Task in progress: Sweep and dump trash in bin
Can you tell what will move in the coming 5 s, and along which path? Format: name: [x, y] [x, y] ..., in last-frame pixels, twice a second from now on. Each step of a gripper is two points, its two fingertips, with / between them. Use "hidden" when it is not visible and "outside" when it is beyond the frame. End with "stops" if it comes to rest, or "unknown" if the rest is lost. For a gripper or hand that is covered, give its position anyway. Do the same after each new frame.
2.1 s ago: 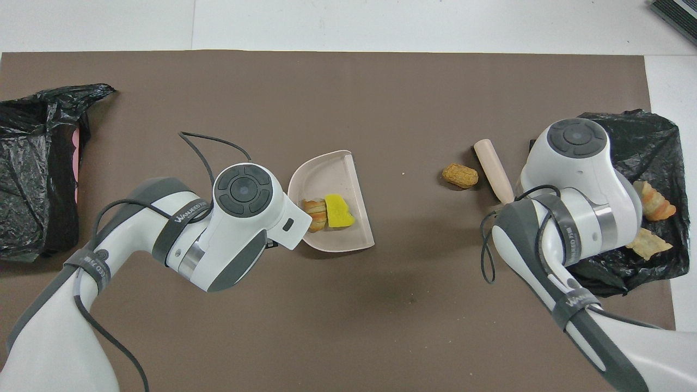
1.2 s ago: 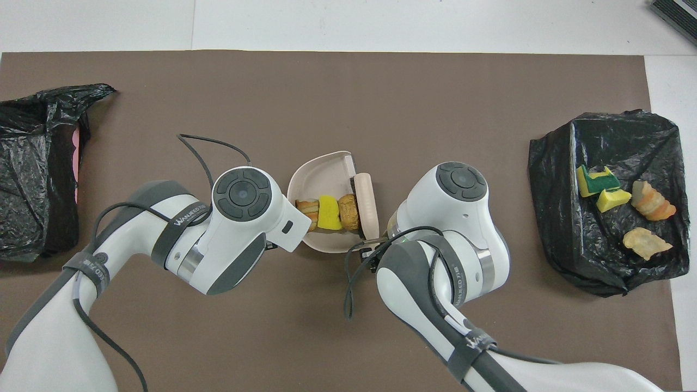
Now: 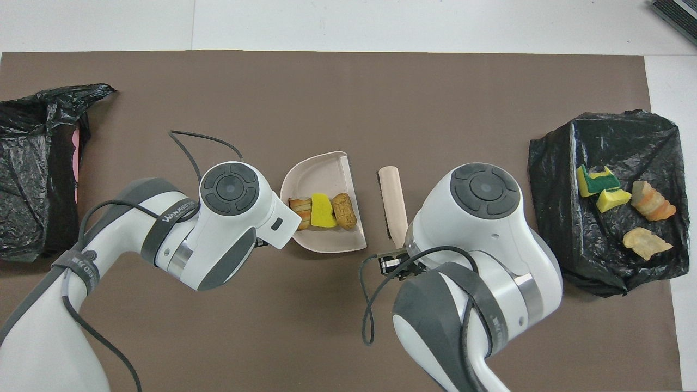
beige dustpan: [316, 205] [297, 202] [227, 181] [108, 160] [15, 144] [0, 163] hidden hidden hidden [6, 143] [87, 120]
beige hand brush: [399, 226] [389, 267] [368, 313] [360, 329] stops
brown nugget: [343, 210] [326, 207] [256, 189] [138, 163] [41, 142] hidden [14, 173] [17, 172] [19, 171] hidden [19, 171]
yellow sponge piece: [322, 211] [304, 207] [232, 189] [115, 169] [15, 150] hidden hidden hidden hidden hidden hidden
striped croissant piece: [301, 212] [282, 207] [210, 191] [95, 177] [0, 164] hidden hidden hidden [0, 191] hidden [0, 191]
robot's left gripper: [262, 222]/[260, 208] [243, 213]/[242, 199] [160, 199]/[158, 184] [45, 196]/[40, 181] outside outside outside outside outside outside [10, 149]/[4, 134]
robot's right gripper: [414, 273]/[401, 274] [397, 322]/[384, 322] [373, 361]/[361, 362] [369, 376]/[357, 377] [369, 369]/[352, 369] [388, 321]/[345, 317] [447, 251]/[403, 244] [510, 222]/[457, 214] [570, 215]/[509, 206] [675, 212]/[608, 194] outside/[669, 213]

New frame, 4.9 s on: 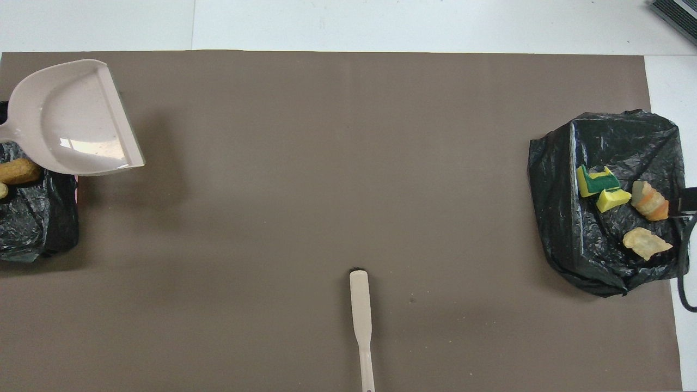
beige dustpan: [65, 121] [181, 118] [270, 127] [327, 145] [349, 155] stops
robot's left gripper: outside [130, 159]/[120, 148] [250, 177]/[236, 172] [327, 196]/[313, 195] [354, 200]/[341, 200] [358, 195]/[331, 194] [312, 177]/[267, 173] [183, 175]/[128, 165] [90, 182]/[27, 168] [81, 187]/[18, 173] [81, 187]/[18, 173]
robot's right gripper: outside/[674, 209] outside/[655, 218] outside/[651, 222] outside/[650, 222] outside/[649, 223] outside/[649, 217] outside/[646, 209] stops

